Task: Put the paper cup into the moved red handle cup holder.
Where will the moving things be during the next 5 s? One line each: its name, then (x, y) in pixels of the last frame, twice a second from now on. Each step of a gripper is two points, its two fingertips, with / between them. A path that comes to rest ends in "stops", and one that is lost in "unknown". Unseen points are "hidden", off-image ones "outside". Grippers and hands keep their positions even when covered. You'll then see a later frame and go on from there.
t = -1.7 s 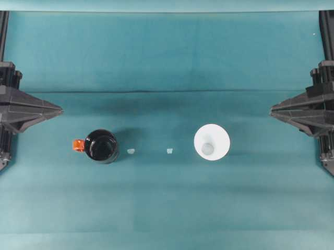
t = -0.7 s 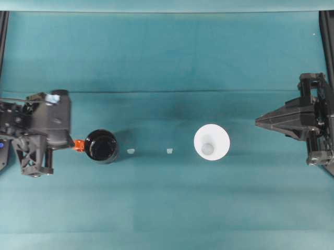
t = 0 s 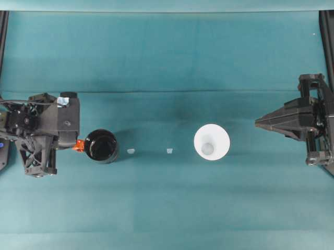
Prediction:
black cup holder with red handle: (100, 146) (100, 146) (100, 146) (100, 146) (100, 146) (105, 144) (114, 141) (140, 139) (165, 140) (167, 142) (167, 143)
robot's left gripper: (74, 145)/(74, 146) (79, 130)/(79, 162) (75, 133)/(76, 166) (83, 136)/(82, 167) (85, 135)/(84, 166) (86, 136)/(86, 161) (93, 143)/(93, 152) (131, 137)/(131, 147) (154, 139)/(153, 148) (153, 142)/(153, 150) (154, 142)/(153, 151)

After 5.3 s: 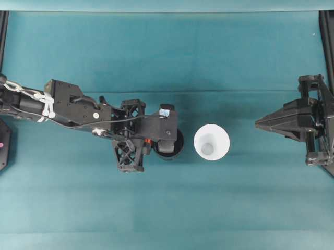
white paper cup: (211, 142) (211, 142) (211, 142) (211, 142) (211, 142) (212, 142) (212, 140) (205, 135) (174, 124) (166, 130) (165, 138)
robot's left gripper: (153, 141)/(152, 150) (155, 129)/(153, 161) (139, 120)/(136, 155) (118, 118)/(115, 153) (113, 119)/(111, 154) (112, 120)/(110, 154) (111, 120)/(111, 154) stops
robot's right gripper: (259, 123)/(259, 123) (259, 124)/(259, 124) (259, 120)/(259, 119) (234, 135)/(239, 109) (208, 146)/(219, 112) (205, 144)/(216, 114) (213, 131)/(214, 131) (208, 120)/(208, 120) (170, 105)/(170, 105) (166, 113)/(166, 113) (165, 126)/(165, 126)

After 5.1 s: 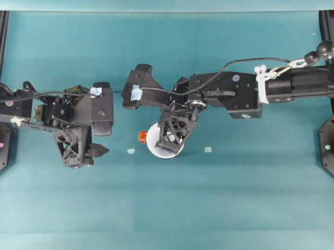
robot's right gripper: (165, 126)/(165, 126) (167, 127)/(167, 126) (162, 149)/(172, 118) (158, 147)/(168, 114) (166, 137)/(176, 101) (175, 138)/(180, 99) (188, 135)/(191, 94) (202, 133)/(203, 90) (200, 134)/(202, 92) stops

